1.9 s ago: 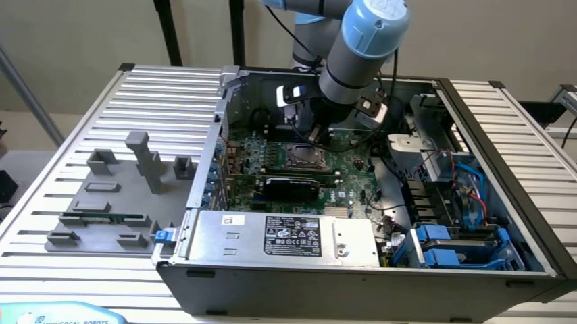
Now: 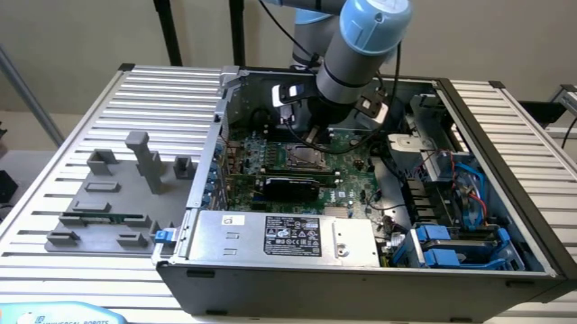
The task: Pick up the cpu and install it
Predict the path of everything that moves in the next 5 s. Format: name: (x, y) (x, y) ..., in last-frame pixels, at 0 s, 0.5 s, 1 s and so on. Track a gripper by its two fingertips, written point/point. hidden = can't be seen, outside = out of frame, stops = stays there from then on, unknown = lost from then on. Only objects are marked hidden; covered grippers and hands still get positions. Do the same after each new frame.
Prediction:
gripper: (309, 142)/(309, 142) (308, 143)/(309, 143) (308, 144)/(308, 144) (307, 146)/(307, 145) (307, 147)/(307, 147) (306, 148)/(307, 148) (306, 151)/(307, 151) (302, 153)/(302, 152) (295, 154)/(295, 154) (290, 155)/(290, 155) (289, 156)/(290, 156)

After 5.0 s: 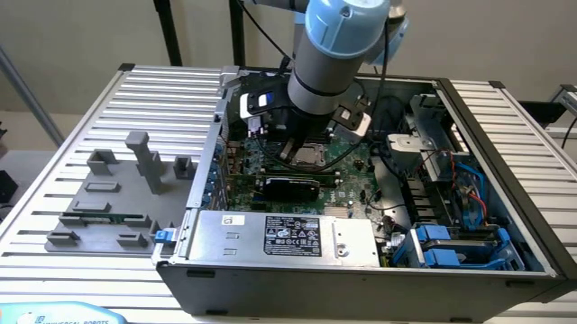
gripper: (289, 156)/(290, 156) (288, 159)/(288, 159) (285, 161)/(285, 161) (284, 163)/(284, 163) stops

